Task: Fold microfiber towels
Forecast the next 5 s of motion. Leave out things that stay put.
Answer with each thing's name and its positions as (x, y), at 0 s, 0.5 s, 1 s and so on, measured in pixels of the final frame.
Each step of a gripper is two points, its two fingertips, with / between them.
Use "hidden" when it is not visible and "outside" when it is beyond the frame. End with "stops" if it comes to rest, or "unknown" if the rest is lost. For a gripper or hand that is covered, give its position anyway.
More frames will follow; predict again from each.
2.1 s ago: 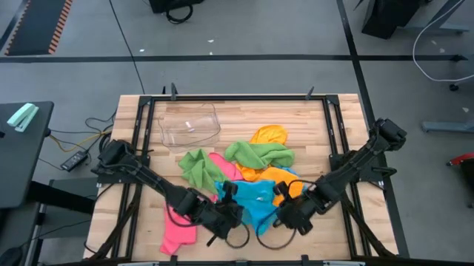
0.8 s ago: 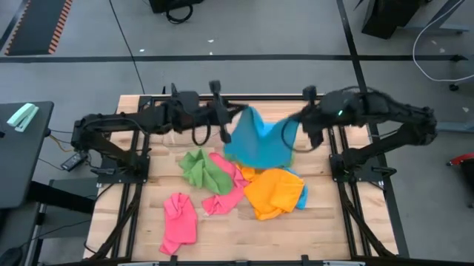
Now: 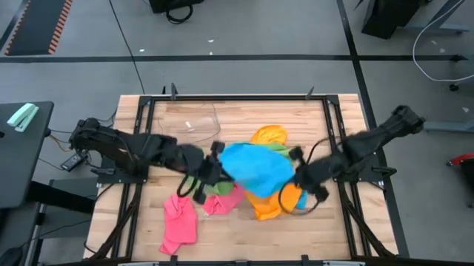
blue microfiber towel: (256, 167) (252, 191) (254, 208) (252, 191) (252, 186) stops
robot's left gripper: (234, 181)/(234, 182) (230, 231)/(230, 231) (224, 254)/(223, 255) (227, 204)/(227, 205) (223, 184)/(223, 185) (220, 177)/(220, 178) (220, 173)/(220, 174) (219, 172)/(220, 176) (223, 182)/(221, 189) (223, 191)/(217, 199) (223, 190)/(216, 195)
robot's right gripper: (289, 182)/(289, 182) (284, 226)/(284, 226) (293, 247)/(293, 247) (280, 195)/(280, 195) (278, 171)/(278, 171) (275, 165)/(275, 164) (275, 162)/(274, 161) (276, 164)/(274, 158) (275, 157)/(274, 147) (267, 180)/(265, 169) (267, 189)/(265, 179)

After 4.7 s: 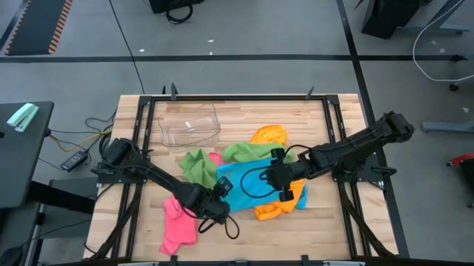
blue microfiber towel: (252, 185) (252, 185) (252, 185) (252, 185) (252, 185) (252, 185) (252, 185) (250, 188) (247, 192) (241, 199) (238, 202)
robot's left gripper: (224, 191)/(218, 197) (224, 188)/(218, 193) (225, 187)/(218, 190) (224, 192)/(221, 195) (222, 193)/(219, 196) (222, 194)/(219, 196) (222, 195)/(220, 196) (220, 196)/(220, 196) (216, 208)/(216, 208) (212, 219)/(212, 219) (215, 223)/(214, 223)
robot's right gripper: (267, 183)/(265, 173) (267, 189)/(265, 179) (267, 189)/(265, 179) (267, 189)/(265, 179) (267, 189)/(265, 179) (267, 189)/(265, 179) (267, 189)/(265, 179) (267, 189)/(265, 179) (264, 193)/(263, 184) (255, 199)/(253, 190) (247, 206)/(246, 198)

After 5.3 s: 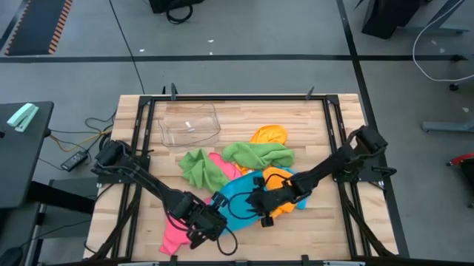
robot's left gripper: (219, 221)/(218, 221) (224, 213)/(224, 214) (236, 204)/(235, 205) (240, 205)/(239, 205) (242, 206)/(240, 207) (237, 203)/(234, 209) (226, 209)/(222, 218) (226, 209)/(222, 217) (221, 205)/(218, 211) (219, 207)/(218, 208) (224, 199)/(222, 199)
robot's right gripper: (247, 211)/(245, 202) (249, 226)/(249, 216) (253, 223)/(254, 213) (255, 222)/(256, 213) (255, 223)/(256, 214) (255, 221)/(256, 212) (251, 214)/(253, 205) stops

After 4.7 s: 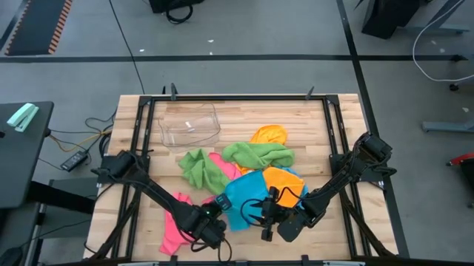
robot's left gripper: (220, 206)/(219, 206) (229, 192)/(228, 192) (240, 185)/(239, 185) (239, 190)/(237, 190) (242, 185)/(235, 188) (226, 187)/(222, 192) (220, 184)/(219, 191) (221, 187)/(219, 194) (224, 189)/(222, 195) (224, 185)/(223, 186) (227, 177)/(225, 179)
robot's right gripper: (248, 215)/(250, 206) (248, 216)/(250, 207) (249, 219)/(251, 210) (250, 220)/(252, 211) (250, 220)/(252, 211) (251, 220)/(252, 211) (250, 219)/(252, 210) (250, 220)/(252, 210) (250, 220)/(251, 210) (250, 221)/(251, 212) (249, 225)/(250, 216)

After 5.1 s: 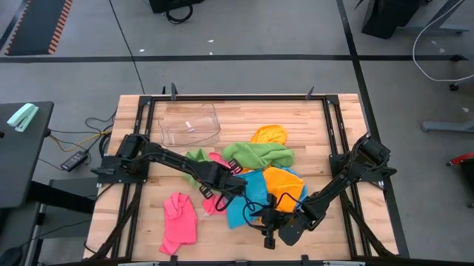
blue microfiber towel: (246, 198) (246, 198) (246, 198) (246, 198) (246, 198) (246, 198) (246, 198) (246, 200) (245, 201) (243, 204) (240, 207)
robot's left gripper: (227, 177)/(225, 179) (229, 174)/(221, 179) (235, 191)/(230, 195) (242, 193)/(239, 198) (233, 215)/(228, 219) (226, 223)/(219, 227) (227, 213)/(223, 216) (234, 214)/(227, 217) (234, 212)/(231, 214) (226, 221)/(225, 222) (230, 218)/(229, 219)
robot's right gripper: (249, 225)/(250, 216) (249, 225)/(250, 216) (249, 225)/(250, 216) (251, 223)/(253, 214) (250, 229)/(250, 219) (242, 242)/(242, 232) (243, 245)/(243, 234) (243, 243)/(244, 233) (241, 246)/(242, 235) (238, 241)/(239, 231) (234, 239)/(236, 226)

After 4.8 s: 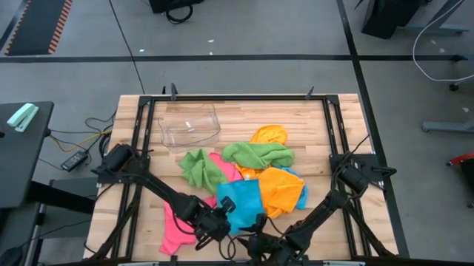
blue microfiber towel: (240, 207) (239, 207) (239, 207) (236, 210) (233, 211) (233, 211) (233, 212) (233, 213) (233, 215) (232, 217) (230, 220)
robot's left gripper: (227, 221)/(226, 222) (231, 215)/(230, 217) (235, 215)/(235, 216) (222, 224)/(222, 225) (221, 225)/(220, 226) (223, 224)/(221, 226) (218, 215)/(214, 221) (214, 211)/(209, 215) (215, 212)/(211, 214) (219, 216)/(216, 218) (219, 219)/(218, 219)
robot's right gripper: (237, 237)/(238, 227) (233, 238)/(236, 222) (231, 232)/(235, 216) (241, 225)/(245, 210) (230, 214)/(233, 200) (237, 213)/(238, 200) stops

